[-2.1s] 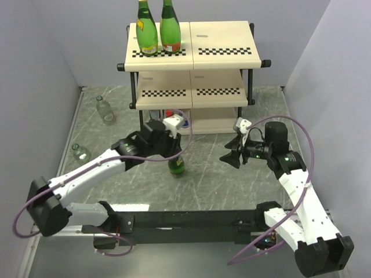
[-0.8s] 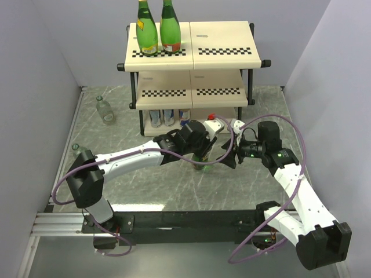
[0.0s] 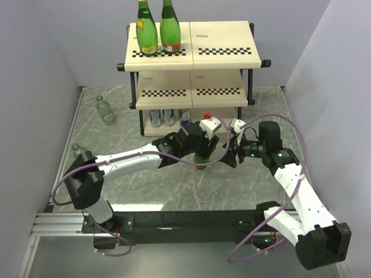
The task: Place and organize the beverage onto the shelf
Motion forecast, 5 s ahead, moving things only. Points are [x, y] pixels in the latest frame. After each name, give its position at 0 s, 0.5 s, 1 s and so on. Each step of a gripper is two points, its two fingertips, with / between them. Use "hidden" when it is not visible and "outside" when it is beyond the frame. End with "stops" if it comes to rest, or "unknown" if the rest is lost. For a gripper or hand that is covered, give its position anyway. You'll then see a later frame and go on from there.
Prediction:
robot's left gripper: [205, 139]/[215, 148] [196, 135]/[212, 148] [183, 151]/[199, 163] [189, 154]/[203, 167] [191, 158]/[204, 170] [192, 156]/[206, 168] [195, 153]/[209, 165] [197, 150]/[211, 162] [197, 151]/[211, 162] [197, 150]/[210, 161] [199, 148]/[212, 159]

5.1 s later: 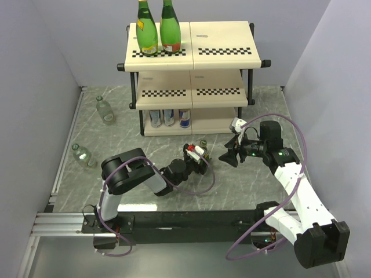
green glass Perrier bottle: [202, 156] [202, 155] [200, 155] [200, 145] [205, 123] [210, 101] [211, 71] [203, 45] [201, 39] [195, 34] [201, 31]
robot's left gripper: [200, 148]/[211, 158] [199, 148]/[210, 158] [196, 147]/[207, 158] [198, 135]/[210, 146] [203, 120]/[217, 130] [208, 96]/[224, 106] [205, 70]/[223, 80] [195, 40]/[215, 48] [193, 34]/[213, 41] [187, 29]/[206, 35] [198, 30]/[216, 37]
robot's right gripper: [219, 157]/[225, 146] [219, 157]/[225, 146] [219, 157]/[225, 145] [221, 155]/[228, 144] [224, 152]/[232, 142] stops

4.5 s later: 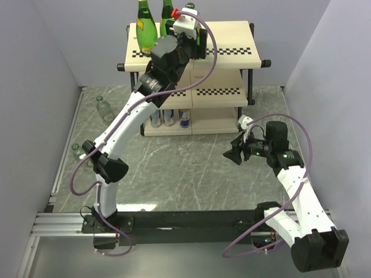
green glass Perrier bottle: [195, 34] [202, 31] [182, 48] [193, 93] [198, 103] [207, 112] [207, 110] [207, 109] [208, 110] [210, 106] [218, 91]
robot's left gripper: [187, 29]/[206, 35] [198, 30]/[217, 37] [186, 41]/[201, 55] [198, 90]/[206, 105] [203, 99]/[208, 115] [212, 109]/[218, 124] [211, 109]/[217, 124] [212, 106]/[218, 122] [212, 106]/[219, 122] [211, 103]/[218, 120] [199, 94]/[211, 116]
robot's right gripper: [224, 154]/[231, 143] [223, 154]/[230, 143] [230, 133]/[238, 117] [230, 103]/[232, 84] [208, 89]/[211, 77] [199, 94]/[202, 81] [198, 94]/[204, 82] [196, 95]/[200, 87] [194, 95]/[198, 86] [198, 91]/[202, 83] [210, 71]/[215, 65]

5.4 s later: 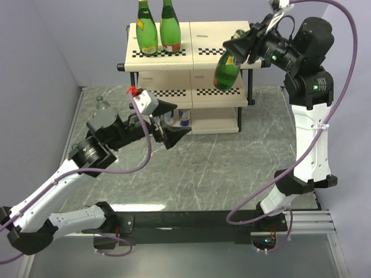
green glass Perrier bottle: [229, 64] [236, 49] [242, 35] [239, 33] stops
robot's left gripper: [177, 106]/[191, 127] [161, 122]/[176, 139] [157, 130]/[173, 145] [155, 133]/[172, 147] [156, 134]/[172, 148] [156, 135]/[172, 148] [154, 136]/[170, 149] [154, 136]/[169, 150] stops
robot's right gripper: [224, 42]/[231, 37] [235, 15]/[244, 11] [238, 7]/[247, 3] [233, 4]/[243, 1] outside outside outside [235, 4]/outside [232, 19]/[251, 13] [230, 27]/[249, 21] [230, 31]/[248, 25]

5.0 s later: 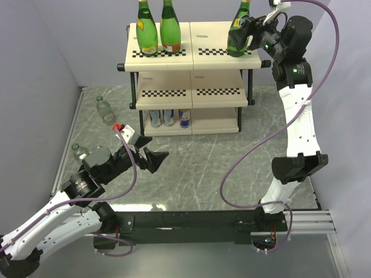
green glass Perrier bottle: [239, 33] [239, 33] [236, 34] [216, 34] [203, 34] [197, 33] stops
robot's right gripper: [229, 31]/[247, 25] [228, 34]/[244, 29] [225, 35]/[239, 30] [206, 36]/[220, 30] [192, 36]/[206, 29] [186, 36]/[200, 28] [185, 36]/[200, 28] [185, 34]/[201, 25] stops

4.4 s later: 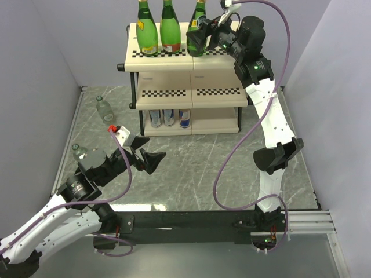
robot's left gripper: [150, 139]/[166, 152] [149, 139]/[165, 152] [149, 139]/[165, 152] [149, 139]/[165, 152] [148, 138]/[164, 151] [148, 138]/[164, 151] [148, 139]/[164, 151] [148, 139]/[164, 151] [147, 139]/[163, 151] [151, 137]/[167, 149] [138, 123]/[156, 128]
robot's right gripper: [186, 33]/[200, 25] [185, 31]/[199, 23] [185, 31]/[200, 23] [183, 32]/[198, 23] [180, 33]/[195, 24] [180, 33]/[196, 23] [180, 32]/[196, 23] [180, 33]/[198, 22] [182, 28]/[201, 17] [185, 26]/[205, 13] [209, 47]/[230, 27]

